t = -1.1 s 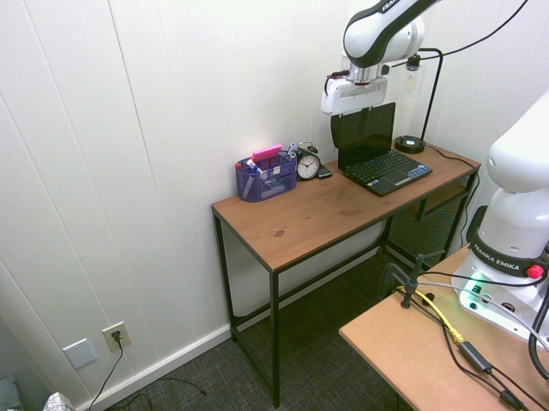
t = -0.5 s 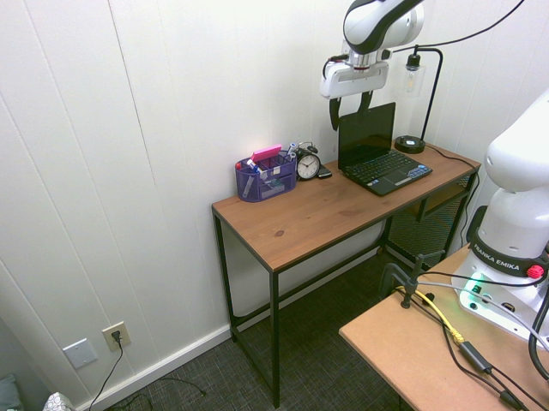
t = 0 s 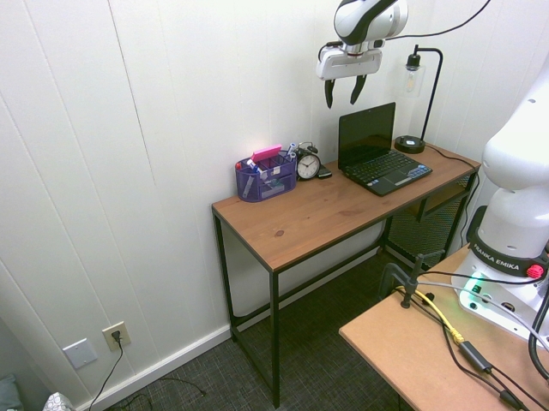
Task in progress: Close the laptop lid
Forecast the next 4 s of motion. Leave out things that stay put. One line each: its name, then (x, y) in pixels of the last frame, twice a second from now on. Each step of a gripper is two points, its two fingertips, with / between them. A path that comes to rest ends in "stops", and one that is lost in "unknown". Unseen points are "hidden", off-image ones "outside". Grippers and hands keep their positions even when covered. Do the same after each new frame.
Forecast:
black laptop: (379, 154) (379, 154) (379, 154) (379, 154) (379, 154) (379, 154) (383, 158) (386, 165) (387, 169)
white robot gripper with black fingers: (329, 108)/(352, 104) (333, 107)/(355, 105) (335, 110)/(357, 108) (339, 112)/(360, 112) (349, 116)/(362, 115) (359, 119)/(365, 119) (378, 133)/(381, 133) (390, 146)/(392, 146) (395, 152)/(398, 152)

